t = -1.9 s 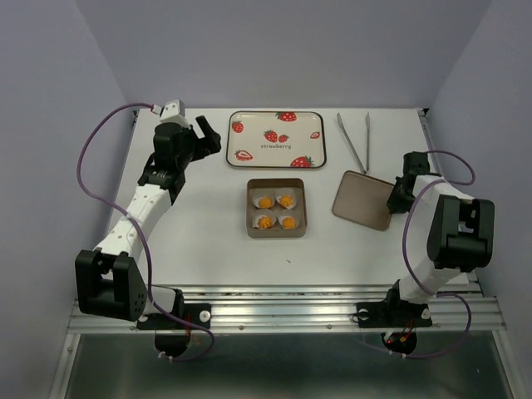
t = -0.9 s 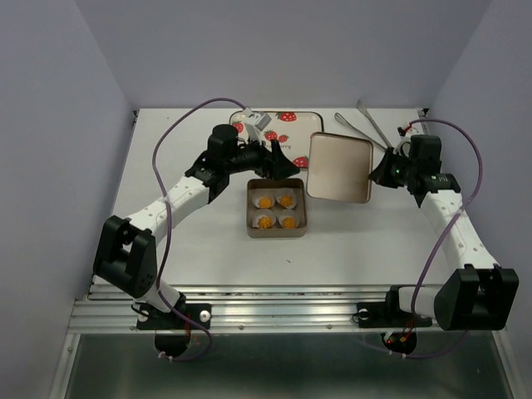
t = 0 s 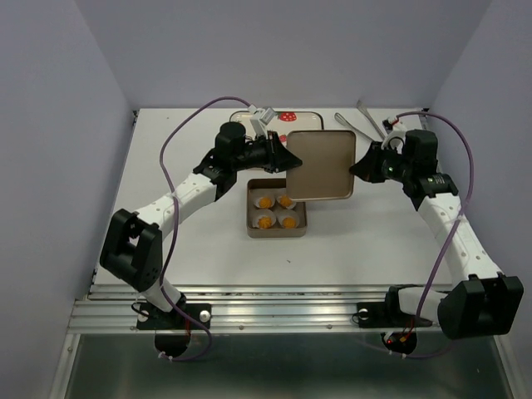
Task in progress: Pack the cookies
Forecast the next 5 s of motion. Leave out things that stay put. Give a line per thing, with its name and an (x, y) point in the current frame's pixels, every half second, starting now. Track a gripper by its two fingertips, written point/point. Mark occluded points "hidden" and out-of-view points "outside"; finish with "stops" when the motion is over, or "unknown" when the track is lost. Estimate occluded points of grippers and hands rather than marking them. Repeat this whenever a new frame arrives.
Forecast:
square brown tin lid: (321, 165) (313, 155) (295, 158) (289, 159) (283, 164) (280, 155) (290, 151) (318, 159) (316, 198) (318, 208) (318, 208)
robot's left gripper: (300, 161)/(302, 161) (290, 152)/(292, 151) (274, 158)/(276, 156) (272, 162)/(274, 159) (268, 164)/(269, 161) (266, 169)/(276, 145) (255, 134)/(267, 122) (219, 151)/(239, 143) (227, 174)/(246, 166) (231, 182)/(249, 174) (234, 186)/(252, 178)
robot's right gripper: (348, 169)/(350, 169) (345, 149)/(367, 133) (310, 198)/(313, 162) (289, 192)/(289, 167) (287, 177)/(287, 175) (287, 171)/(288, 168) (307, 153)/(309, 152) (323, 153)/(324, 153) (324, 189)/(325, 190) (329, 201)/(330, 201) (330, 203)/(331, 204)

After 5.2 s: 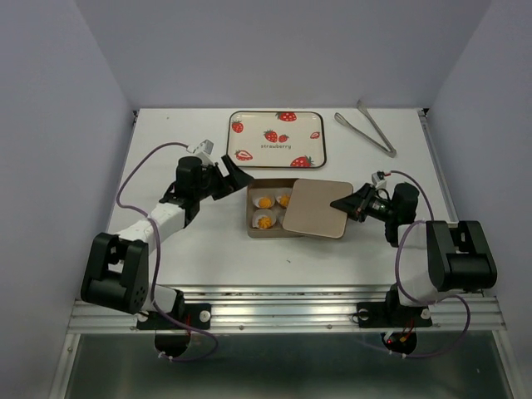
square brown tin lid: (318, 209) (315, 208) (308, 201) (302, 199) (294, 199) (289, 200) (284, 201) (280, 201) stops
robot's left gripper: (235, 186)/(253, 178) (240, 187)/(257, 180) stops
robot's right gripper: (330, 203)/(331, 205) (328, 204)/(329, 208) (320, 199)/(322, 203) (316, 198)/(319, 202) (309, 199)/(311, 203) (303, 200)/(306, 203) (298, 204)/(304, 207) (294, 205)/(303, 208) (291, 203)/(303, 204) (289, 198)/(305, 198) (288, 190)/(304, 189)

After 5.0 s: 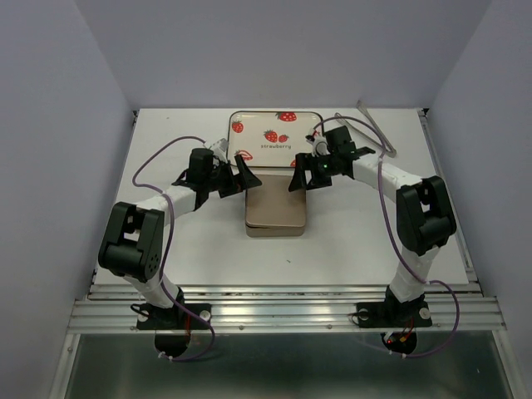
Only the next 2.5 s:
robot's left gripper: (243, 188)/(261, 182) (243, 191)/(261, 184) (234, 174)/(251, 169) (254, 181)/(254, 181) (256, 186)/(256, 186) (192, 136)/(221, 123)
robot's right gripper: (288, 190)/(304, 188) (285, 188)/(302, 186) (296, 176)/(306, 175) (288, 186)/(290, 186) (287, 188)/(291, 188) (333, 131)/(362, 138)

